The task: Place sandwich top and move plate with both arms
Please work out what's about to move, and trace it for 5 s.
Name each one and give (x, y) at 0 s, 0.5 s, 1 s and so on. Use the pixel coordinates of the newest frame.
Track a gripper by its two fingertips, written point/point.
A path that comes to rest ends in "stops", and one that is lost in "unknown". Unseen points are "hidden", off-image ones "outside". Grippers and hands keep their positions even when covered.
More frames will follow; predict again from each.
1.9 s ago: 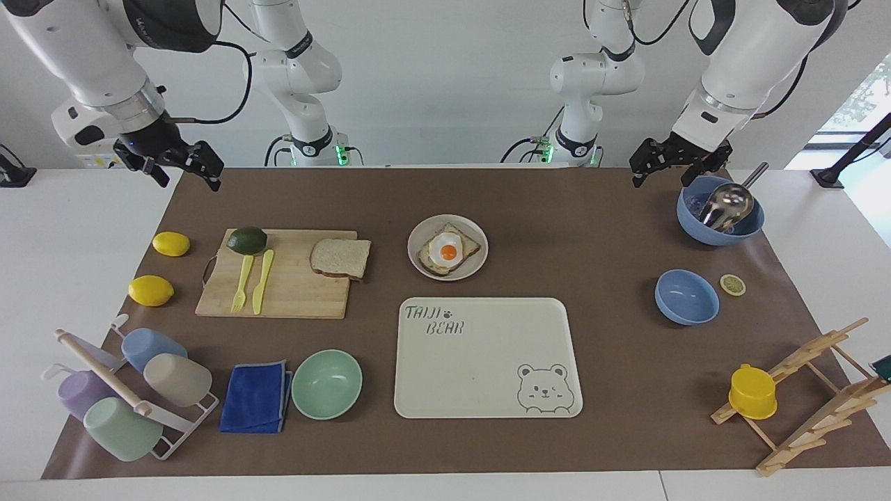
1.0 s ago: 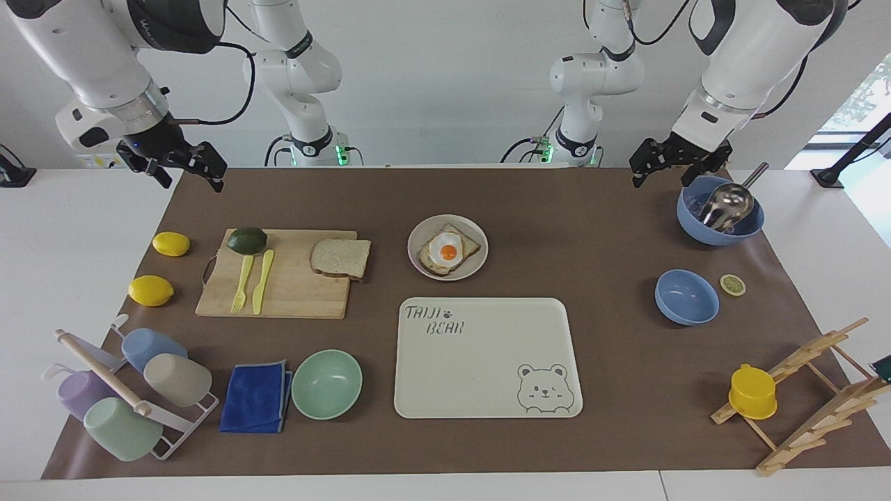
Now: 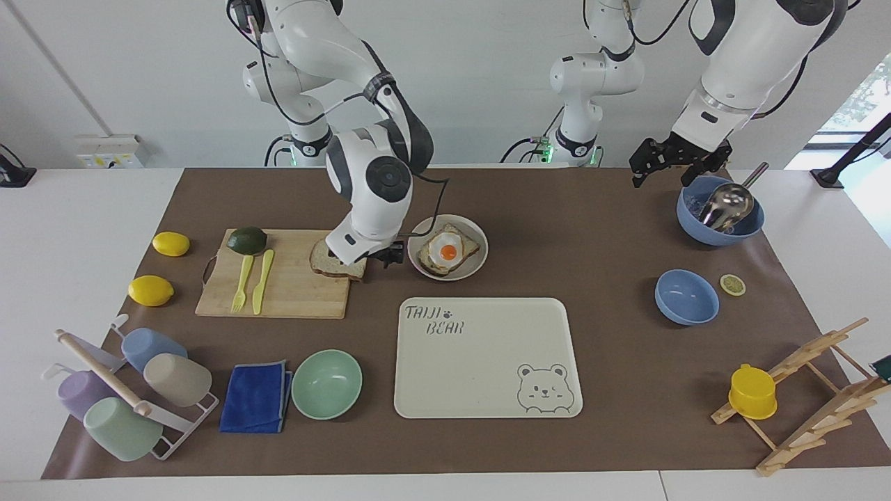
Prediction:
plain bread slice: (340, 257) (340, 257) (340, 257) (339, 257) (336, 259) (385, 251) (428, 253) (442, 248) stops
robot's left gripper: (639, 183)/(684, 182) (639, 183)/(684, 182) (639, 183)/(684, 182) (639, 183)/(684, 182) (639, 183)/(684, 182) (639, 183)/(684, 182) (639, 183)/(684, 182) (639, 183)/(684, 181) (639, 183)/(684, 181) (639, 183)/(684, 181) (599, 194)/(643, 193)
robot's right gripper: (342, 260)/(381, 264) (348, 263)/(383, 267) (349, 258)/(376, 262) (347, 253)/(369, 256) (355, 251)/(360, 252) (397, 237)/(400, 237) (449, 238)/(452, 238) (461, 233)/(463, 233) (455, 236)/(476, 236) (355, 218)/(400, 221) (257, 198)/(304, 206)

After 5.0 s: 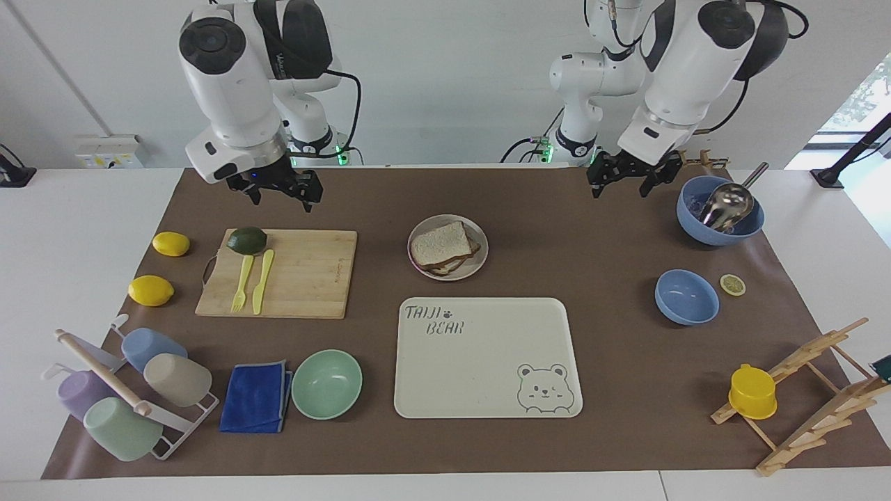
plain bread slice: (441, 245) (441, 245) (441, 245) (441, 245) (441, 245) (443, 246) (444, 248) (443, 252) (456, 259) (476, 294) (481, 332)
round white plate: (447, 246) (447, 246) (447, 246) (447, 246) (447, 246) (450, 249) (450, 250) (452, 253) (464, 259) (481, 293) (486, 331)
toast with fried egg: (448, 249) (448, 249) (448, 249) (448, 249) (448, 249) (451, 252) (451, 254) (453, 256) (465, 263) (483, 299) (488, 336)
robot's left gripper: (599, 194)/(643, 193) (524, 220)/(562, 222) (486, 238)/(521, 240) (478, 249)/(505, 250) (481, 250)/(496, 251) (484, 249)/(486, 249) (485, 250)/(486, 250) (488, 251)/(489, 251) (507, 256)/(509, 256) (524, 285)/(526, 285) (535, 331)/(536, 331)
robot's right gripper: (257, 198)/(304, 206) (203, 184)/(252, 191) (201, 183)/(251, 189) (181, 183)/(231, 188) (168, 191)/(218, 194) stops

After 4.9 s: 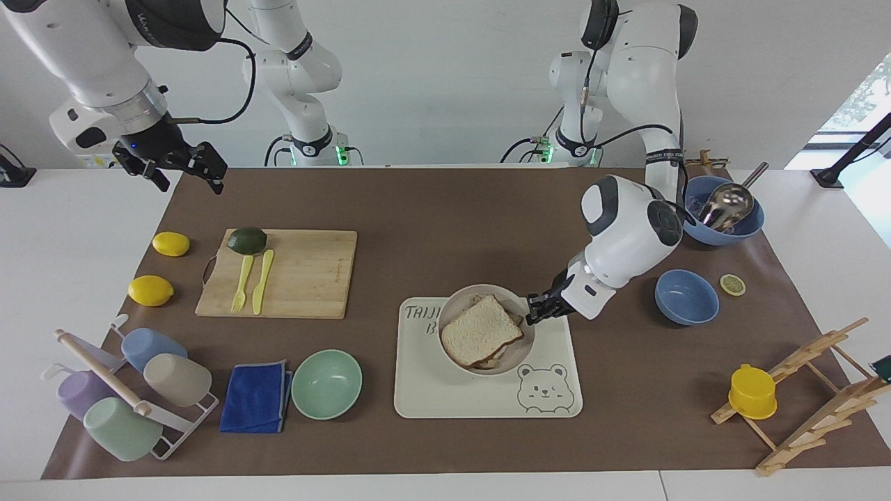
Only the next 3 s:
plain bread slice: (480, 330) (484, 346) (487, 358) stops
round white plate: (486, 328) (490, 344) (493, 356) stops
toast with fried egg: (487, 334) (490, 348) (493, 359) stops
robot's left gripper: (532, 325)/(533, 325) (537, 344)/(539, 344) (530, 344)/(547, 344) (576, 320)/(611, 319) (635, 244)/(678, 242) (649, 175)/(695, 174) (644, 177)/(690, 176)

